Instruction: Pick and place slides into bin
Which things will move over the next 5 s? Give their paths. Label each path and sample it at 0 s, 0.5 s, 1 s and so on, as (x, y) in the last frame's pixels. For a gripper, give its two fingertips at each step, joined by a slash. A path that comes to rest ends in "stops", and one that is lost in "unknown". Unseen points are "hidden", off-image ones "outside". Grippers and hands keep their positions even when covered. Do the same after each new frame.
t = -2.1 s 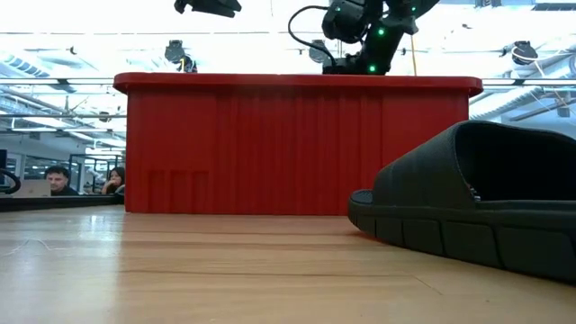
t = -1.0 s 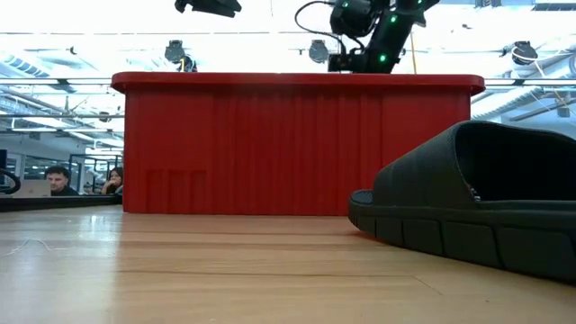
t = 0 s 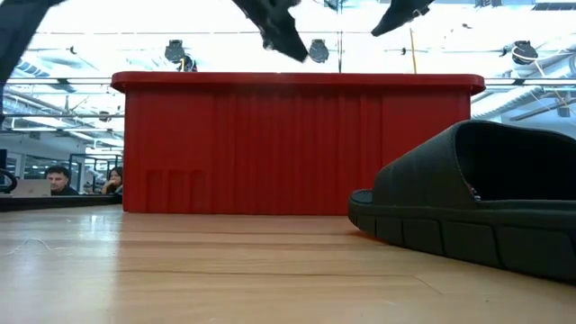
left gripper: (308, 55)/(301, 61) (324, 124)/(315, 126) (320, 142)/(311, 143) (312, 158)/(304, 158) (303, 167)/(295, 167) (297, 173)/(289, 173) (300, 172)/(292, 172) (314, 147)/(306, 148) (304, 100)/(296, 102) (260, 39)/(254, 42) outside
right gripper: (372, 32)/(376, 36) (378, 35)/(383, 39) (380, 36)/(384, 40) (380, 37)/(384, 40) (380, 36)/(383, 40) (380, 36)/(383, 40) (380, 36)/(383, 40) (380, 37)/(384, 41) (383, 34)/(386, 38) (388, 26)/(392, 29) (398, 9)/(401, 13)

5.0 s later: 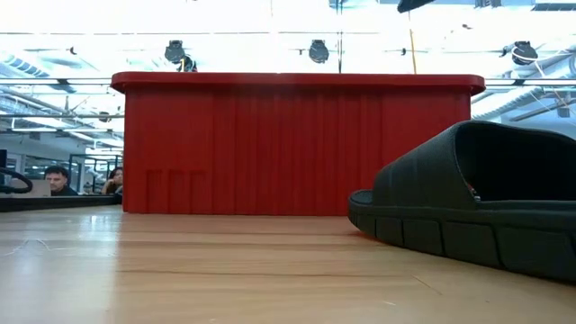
black slide sandal: hidden hidden hidden hidden (7, 201) (8, 199) (8, 196) (8, 189) (54, 93) hidden hidden

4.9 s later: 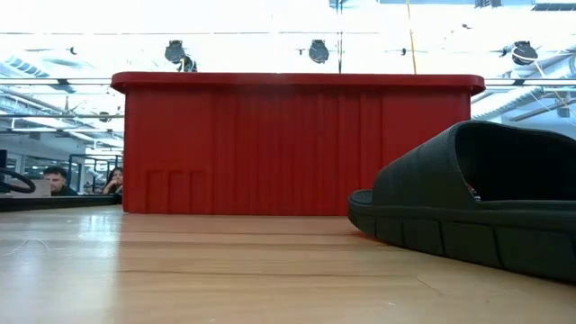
black slide sandal: hidden hidden hidden hidden hidden (324, 28) (300, 46) (275, 68) hidden hidden hidden
right gripper: outside outside outside outside outside (369, 38)/(375, 41) (334, 55)/(340, 58) (298, 88)/(304, 91) (299, 122)/(305, 124) (304, 144)/(311, 145) (307, 147)/(314, 149)

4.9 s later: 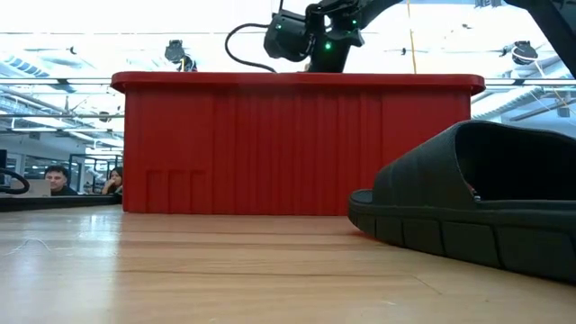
left gripper: outside outside outside outside outside (239, 110)/(229, 112) (244, 127)/(234, 130) (249, 145)/(240, 147) (255, 164)/(246, 165) (248, 146)/(239, 148) (234, 98)/(222, 101)
right gripper: (310, 150)/(316, 152) (299, 133)/(307, 135) (293, 101)/(304, 103) (304, 67)/(313, 69) (315, 32)/(322, 35) outside outside outside outside outside outside

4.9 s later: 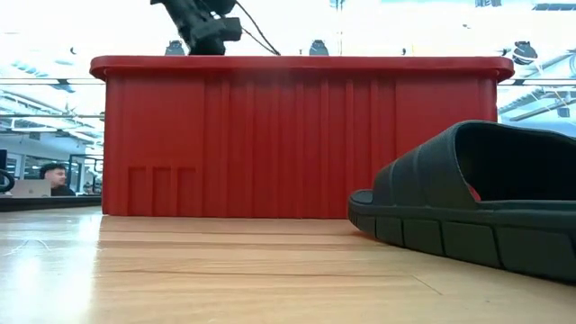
left gripper: (232, 97)/(223, 101) (242, 99)/(215, 103) (253, 108)/(217, 111) (265, 118)/(231, 121) (273, 117)/(241, 120) (274, 118)/(243, 122) (246, 137)/(221, 140) (220, 167)/(204, 168) (212, 178)/(198, 179) (206, 186)/(194, 186) (208, 184)/(199, 184)

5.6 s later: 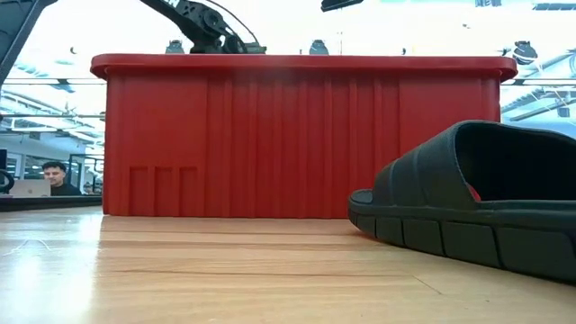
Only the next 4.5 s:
left gripper: (221, 175)/(214, 175) (229, 155)/(222, 155) (229, 156)/(221, 156) (237, 152)/(229, 152) (241, 150)/(230, 150) (244, 149)/(231, 149) (252, 132)/(239, 133) (263, 72)/(253, 75) (264, 19)/(259, 22) outside

